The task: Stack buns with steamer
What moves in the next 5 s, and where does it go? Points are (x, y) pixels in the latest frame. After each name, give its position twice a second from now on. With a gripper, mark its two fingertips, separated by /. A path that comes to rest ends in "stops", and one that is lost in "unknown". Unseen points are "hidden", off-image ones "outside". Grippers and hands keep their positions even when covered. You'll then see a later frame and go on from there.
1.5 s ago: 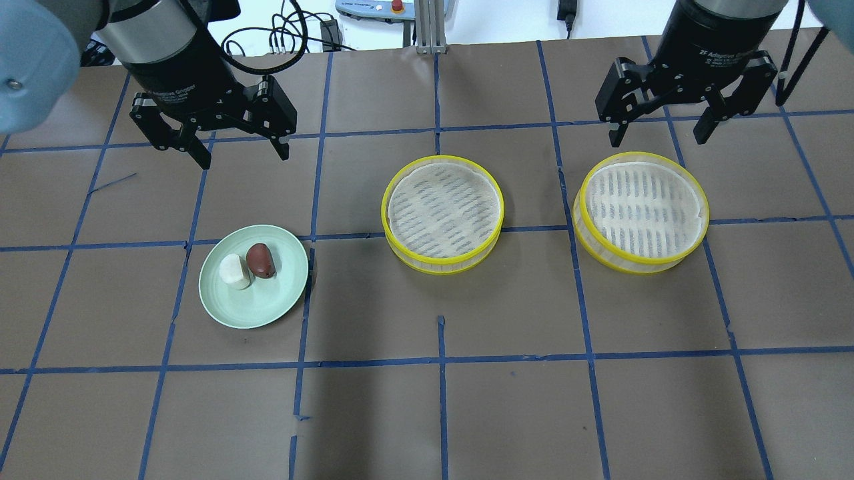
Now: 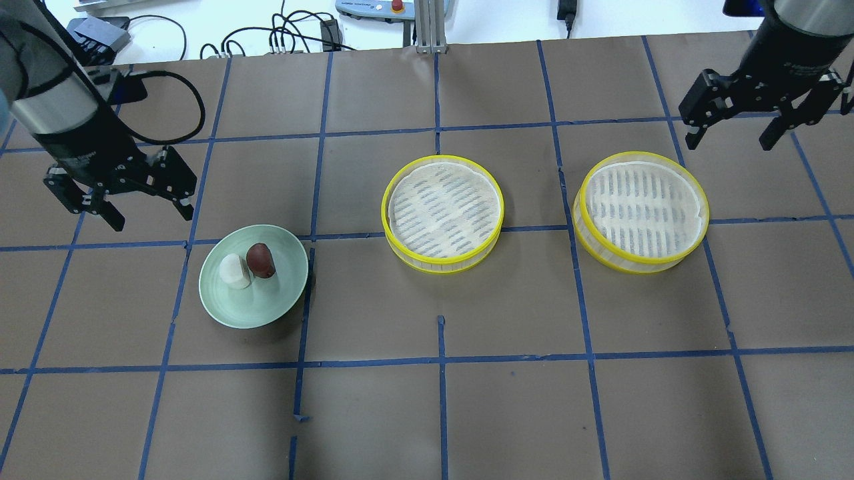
white bun: (235, 271) (235, 271) (235, 271) (236, 273) (258, 263) (306, 237) (353, 210) (388, 193) (405, 188) (422, 183) hidden
yellow-rimmed steamer tray: (640, 212) (640, 212) (640, 212) (642, 212) (642, 207) (640, 194) (638, 182) (622, 171) (589, 164) (555, 156) (468, 177)
robot's left gripper: (145, 241)/(204, 231) (197, 265)/(243, 257) (210, 273)/(252, 265) (225, 275)/(240, 273) (232, 270)/(232, 270) (232, 227)/(233, 226) (319, 195)/(320, 194) (397, 196)/(398, 195) (393, 211)/(414, 186) (326, 215)/(370, 188) (241, 234)/(287, 227)
robot's right gripper: (708, 146)/(772, 146) (715, 169)/(767, 167) (689, 195)/(735, 194) (686, 209)/(717, 209) (700, 204)/(704, 204) (707, 186)/(711, 186) (702, 172)/(706, 172) (687, 167)/(692, 167) (673, 162)/(677, 162) (618, 159)/(622, 160) (529, 185)/(534, 186)

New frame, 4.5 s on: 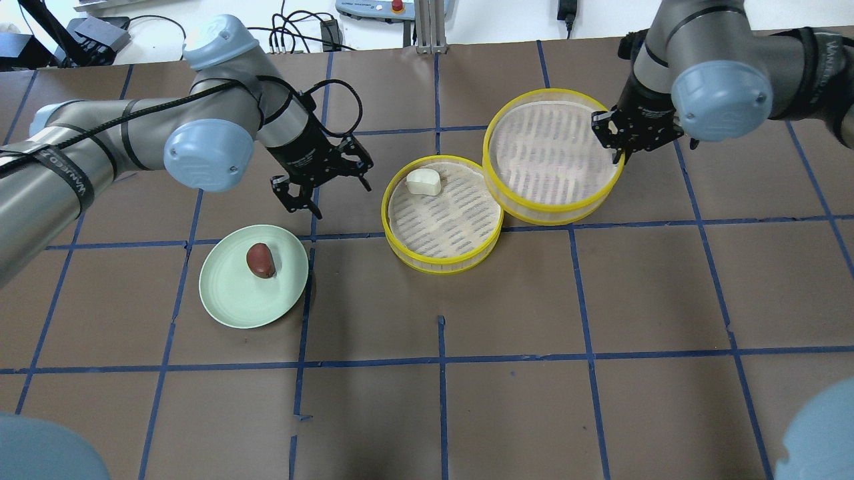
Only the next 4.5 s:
reddish-brown bun: (260, 260) (260, 260) (260, 260) (255, 251) (251, 232) (288, 203) (363, 170) (402, 175) (424, 196) (447, 189)
yellow-rimmed steamer tray: (554, 156) (465, 178) (444, 188) (443, 192) stops
robot's left gripper: (322, 215)/(366, 189) (239, 235)/(285, 228) (240, 259)/(278, 256) (252, 258)/(264, 256) (246, 229)/(254, 226) (274, 207)/(281, 203) (357, 175)/(362, 168) (395, 179)/(402, 168) (381, 191)/(408, 147) (359, 185)/(393, 143)
robot's right gripper: (614, 160)/(619, 160) (526, 187)/(531, 188) (503, 198)/(507, 199) (504, 201)/(508, 202) (505, 205)/(510, 206) (500, 205)/(513, 208) (501, 193)/(520, 196) (560, 148)/(611, 155) (562, 148)/(627, 149) (569, 144)/(637, 142)

